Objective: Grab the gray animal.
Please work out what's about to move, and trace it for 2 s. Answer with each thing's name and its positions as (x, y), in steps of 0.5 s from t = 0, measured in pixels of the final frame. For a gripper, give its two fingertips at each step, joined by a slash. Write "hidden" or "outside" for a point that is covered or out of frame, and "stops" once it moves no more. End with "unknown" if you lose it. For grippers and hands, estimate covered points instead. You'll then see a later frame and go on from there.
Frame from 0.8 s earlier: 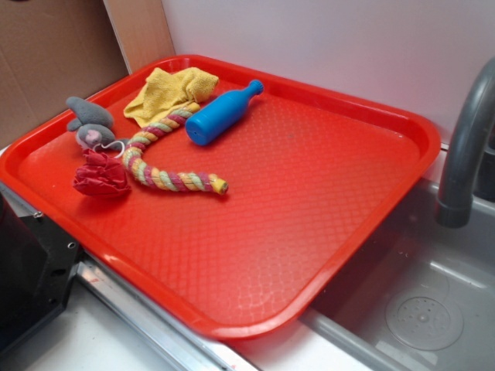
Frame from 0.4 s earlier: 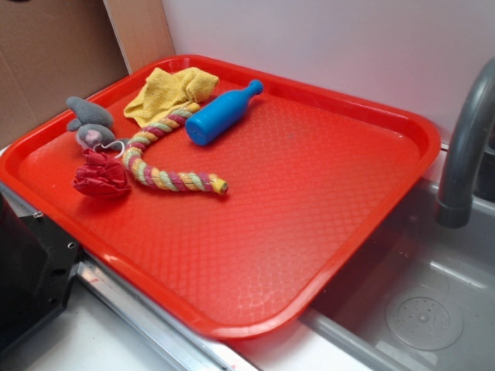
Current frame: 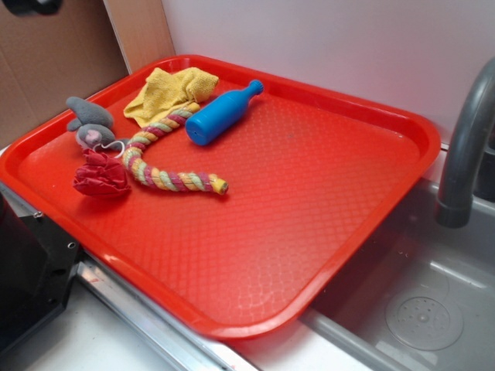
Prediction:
robot's right gripper: outside/(51, 11) (11, 69)/(72, 52) (53, 110)/(106, 91) (76, 144)/(126, 132) (85, 144)/(123, 135)

